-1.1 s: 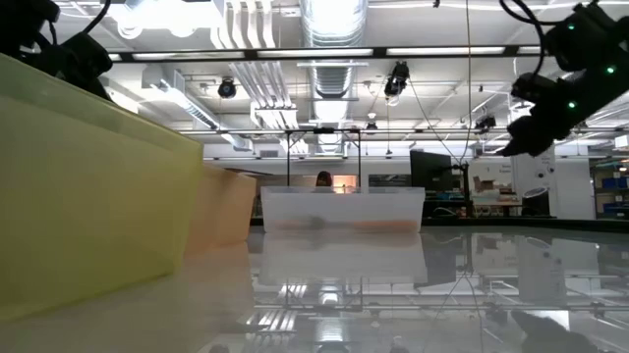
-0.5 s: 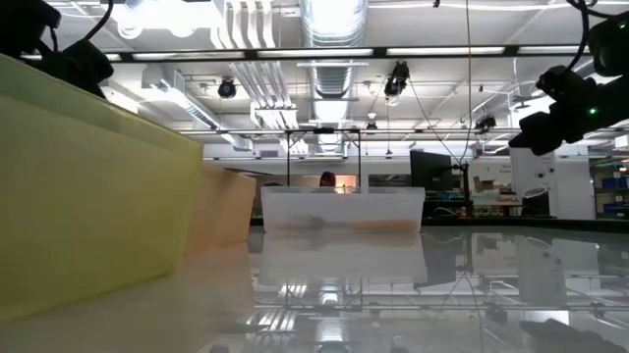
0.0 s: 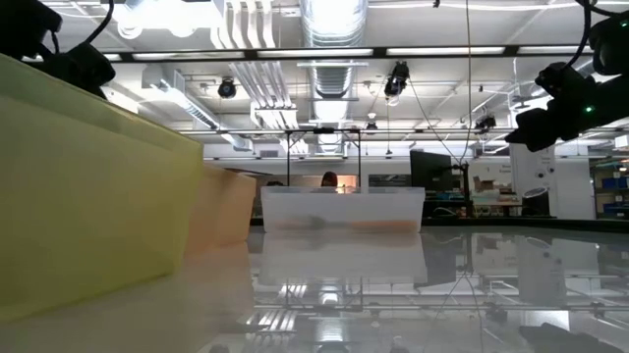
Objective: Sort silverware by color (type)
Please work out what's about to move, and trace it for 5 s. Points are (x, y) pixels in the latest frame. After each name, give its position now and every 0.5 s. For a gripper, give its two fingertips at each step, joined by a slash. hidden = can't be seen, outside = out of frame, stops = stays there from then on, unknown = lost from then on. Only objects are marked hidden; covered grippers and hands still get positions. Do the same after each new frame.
robot's left gripper: (151, 141)/(151, 141) (154, 147)/(154, 147) (155, 140)/(155, 140) (157, 114)/(157, 114) (160, 107)/(160, 107) (164, 93)/(164, 93) (164, 90)/(164, 90) stops
robot's right gripper: (507, 149)/(515, 145) (508, 150)/(516, 145) (526, 150)/(537, 144) (526, 150)/(536, 144) (526, 150)/(536, 144) (498, 124)/(508, 127) (478, 81)/(475, 86) stops

